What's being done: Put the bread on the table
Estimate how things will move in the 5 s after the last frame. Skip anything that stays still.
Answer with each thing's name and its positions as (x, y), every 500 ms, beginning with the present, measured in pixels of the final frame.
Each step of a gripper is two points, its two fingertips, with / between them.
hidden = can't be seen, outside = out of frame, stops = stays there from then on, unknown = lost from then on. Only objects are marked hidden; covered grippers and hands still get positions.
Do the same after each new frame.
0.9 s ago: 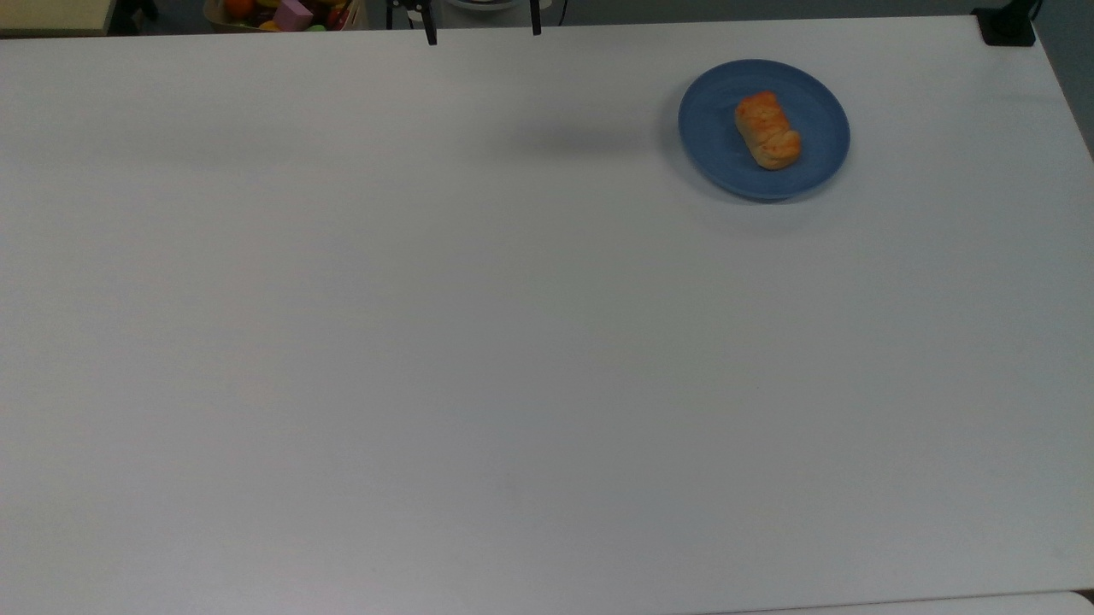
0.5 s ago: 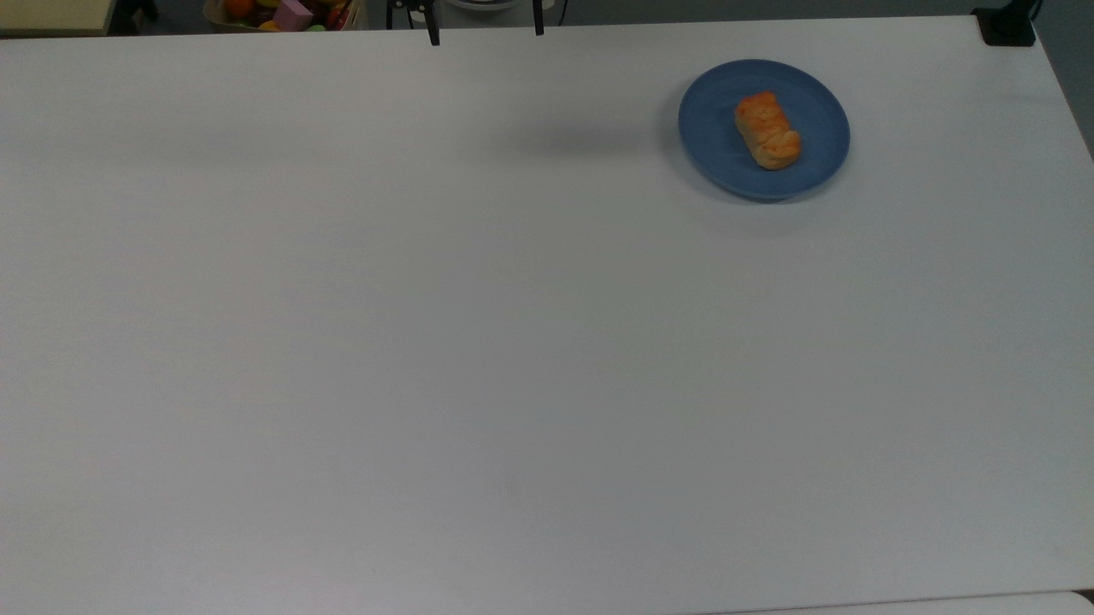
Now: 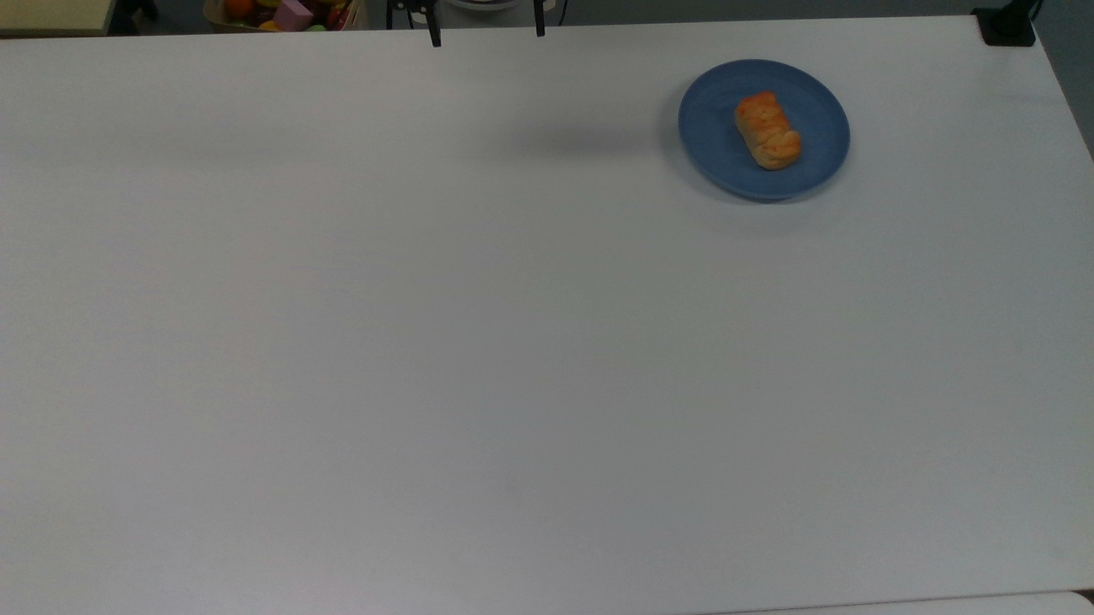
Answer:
golden bread roll: (768, 130) (768, 130) (768, 130) (768, 130) (768, 130) (767, 131) (764, 135) (729, 147) (574, 188) (368, 257) (208, 321)
black two-finger gripper: (436, 44)/(542, 36) (494, 44)/(591, 28) (556, 8)/(645, 18) (682, 45)/(759, 30) (738, 101)/(808, 81) (739, 134)/(800, 119) (742, 135)/(780, 121) (705, 146)/(746, 130) (550, 174)/(595, 166) (347, 240)/(395, 245) (189, 305)/(238, 319)

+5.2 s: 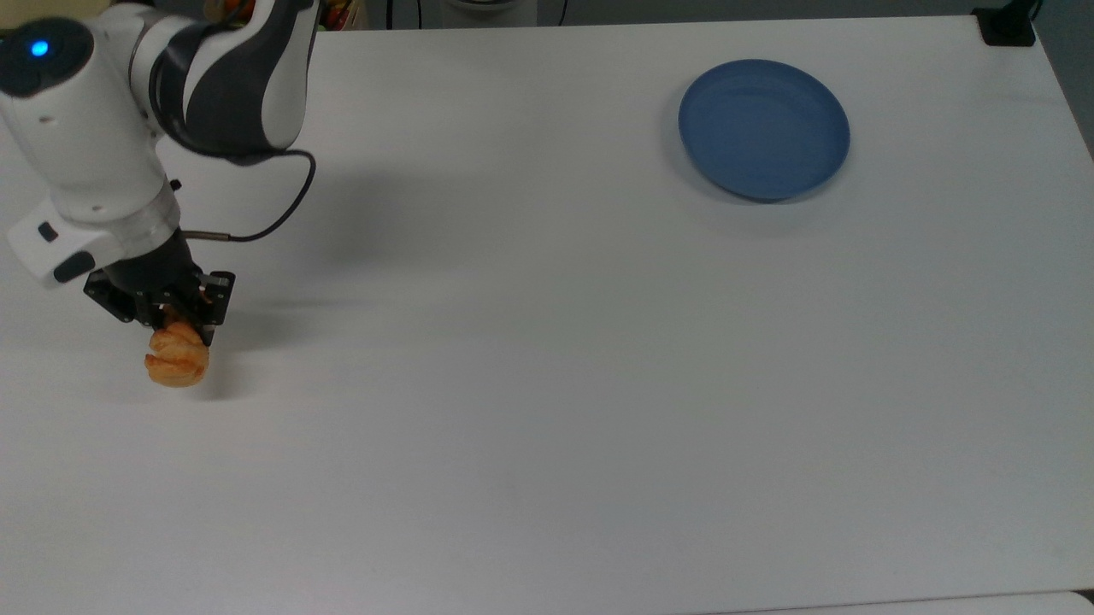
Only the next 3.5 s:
golden bread roll: (178, 345) (159, 371) (155, 381) stops
black two-finger gripper: (159, 330)/(207, 343) (139, 356)/(187, 368) (118, 376)/(188, 379) (94, 354)/(192, 358) (127, 234)/(234, 247) (212, 120)/(315, 145) outside outside

